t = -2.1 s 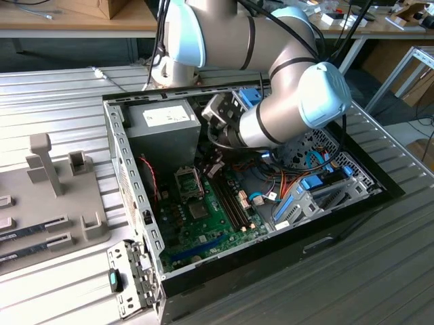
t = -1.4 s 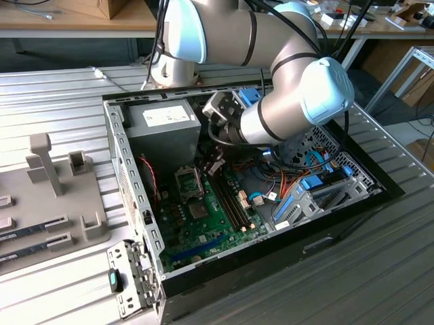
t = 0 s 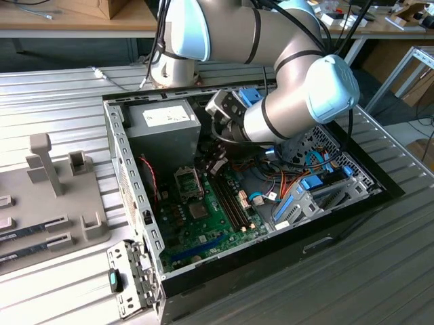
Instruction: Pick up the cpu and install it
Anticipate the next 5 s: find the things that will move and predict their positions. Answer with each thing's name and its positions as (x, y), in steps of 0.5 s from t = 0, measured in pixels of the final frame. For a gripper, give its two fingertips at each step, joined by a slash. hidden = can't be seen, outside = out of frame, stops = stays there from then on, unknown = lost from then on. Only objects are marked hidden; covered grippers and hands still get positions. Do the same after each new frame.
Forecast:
gripper: (199, 164)/(199, 164) (201, 168)/(201, 169) (203, 174)/(203, 175) (202, 174)/(202, 174) (201, 174)/(201, 174) (202, 173)/(202, 173) (203, 173)/(203, 173) (206, 173)/(206, 173) (207, 173)/(207, 173) (204, 174)/(204, 174) (203, 174)/(203, 174)

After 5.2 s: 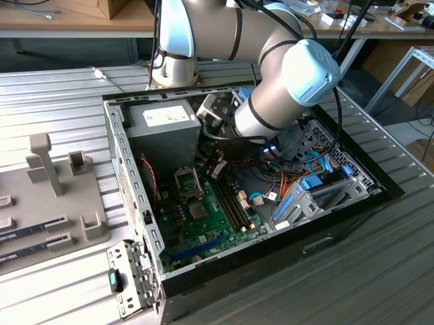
gripper: (202, 174)/(202, 175) (201, 170)/(201, 170) (199, 164)/(199, 164) (198, 165)/(198, 166) (198, 167)/(198, 167) (197, 169)/(197, 169) (197, 167)/(197, 168) (197, 165)/(197, 165) (196, 164)/(196, 164) stops

